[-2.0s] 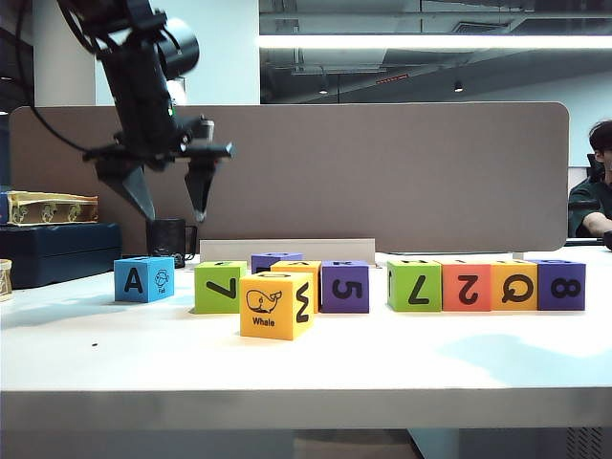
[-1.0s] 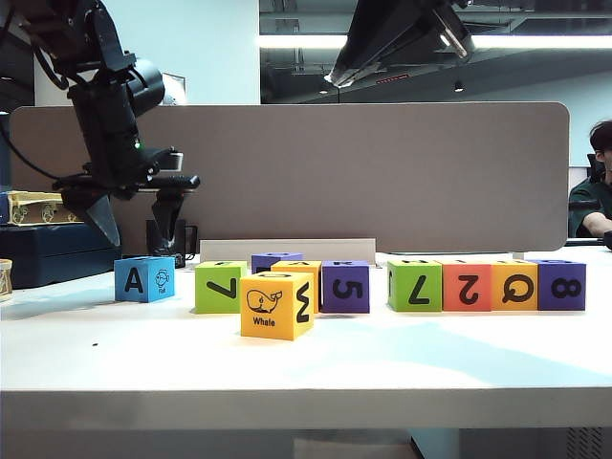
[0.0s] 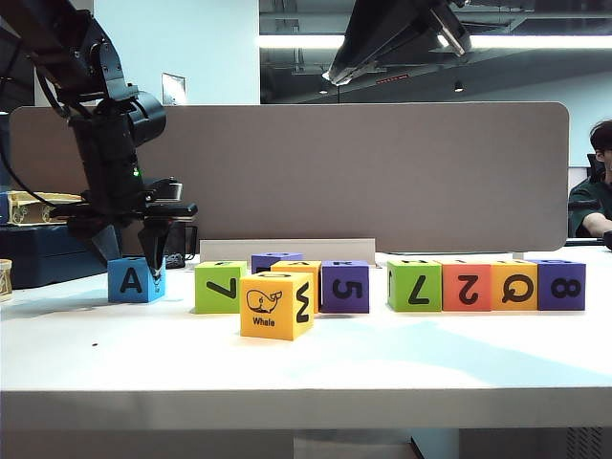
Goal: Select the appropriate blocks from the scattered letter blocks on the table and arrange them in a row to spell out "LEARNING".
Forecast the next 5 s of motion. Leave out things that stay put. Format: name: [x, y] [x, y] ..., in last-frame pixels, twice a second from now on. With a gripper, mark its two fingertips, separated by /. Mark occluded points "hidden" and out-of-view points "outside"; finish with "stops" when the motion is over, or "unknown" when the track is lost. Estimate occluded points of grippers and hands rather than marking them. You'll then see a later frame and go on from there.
blue A block: [137, 280] [144, 257] [173, 270] [168, 286] [171, 290] [171, 290] [171, 290] [171, 290] [172, 290] [173, 290] [200, 289]
green 7 block: [221, 287] [221, 287] [221, 287] [227, 287] [232, 288] [232, 288] [232, 288] [232, 288] [232, 288] [232, 288] [248, 288]
robot's left gripper: [121, 276]/[154, 277] [128, 259]/[165, 255] [156, 272]/[193, 269] [151, 285]/[190, 282] [149, 295]/[197, 289] [159, 257]/[205, 250] [141, 204]/[174, 207] [108, 226]/[110, 227] [96, 298]/[98, 299] [132, 307]/[133, 307] [171, 301]/[173, 301]
robot's right gripper: [325, 80]/[325, 80] [326, 80]/[326, 80] [329, 85]/[329, 85] [331, 87]/[331, 87] [331, 87]/[331, 87] [332, 90]/[332, 90] [361, 110]/[361, 110] [386, 121]/[386, 121] stops

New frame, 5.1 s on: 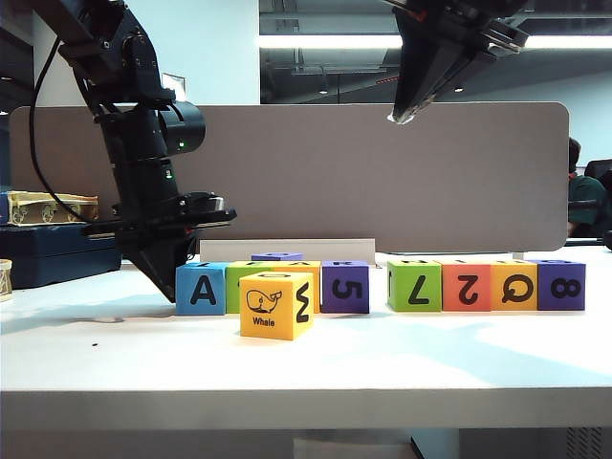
blue A block: [204, 289] [218, 289] [244, 290] [250, 290] stops
green 7 block: [251, 288] [266, 288] [292, 288] [297, 288] stops
yellow 7 block: [297, 287] [312, 287] [339, 288] [344, 288] stops
purple 5 block: [345, 287] [359, 287] [386, 287] [391, 287] stops
green 7 block: [415, 286] [416, 286] [434, 287] stops
red 2 block: [464, 286] [465, 286] [479, 286] stops
yellow Q block: [511, 285] [512, 285] [524, 285] stops
purple 8 block: [557, 285] [558, 285] [569, 285] stops
robot's left gripper: [173, 301]/[175, 301] [196, 298]/[198, 298] [216, 299]/[218, 299] [202, 266]/[204, 266] [246, 217]/[247, 217] [333, 143]/[335, 143] [328, 148]/[330, 147] [333, 143]/[335, 143] [335, 142]/[336, 141] [335, 142]/[337, 141] [338, 139]/[340, 138]
robot's right gripper: [390, 125]/[390, 125] [391, 127]/[391, 127] [396, 131]/[396, 131] [402, 133]/[402, 133] [462, 117]/[462, 117] [529, 53]/[529, 53] [535, 53]/[535, 53] [534, 53]/[534, 53] [543, 22]/[543, 22] outside outside

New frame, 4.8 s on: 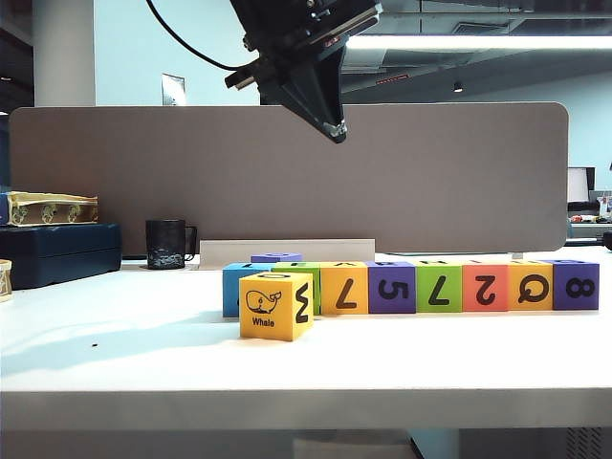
robot's left gripper: [338, 139]/[340, 138] [338, 139]/[340, 138] [339, 138]/[340, 138] [339, 138]/[340, 138] [339, 138]/[341, 138] [310, 91]/[312, 91] [232, 9]/[233, 8] [101, 11]/[103, 11] outside outside outside

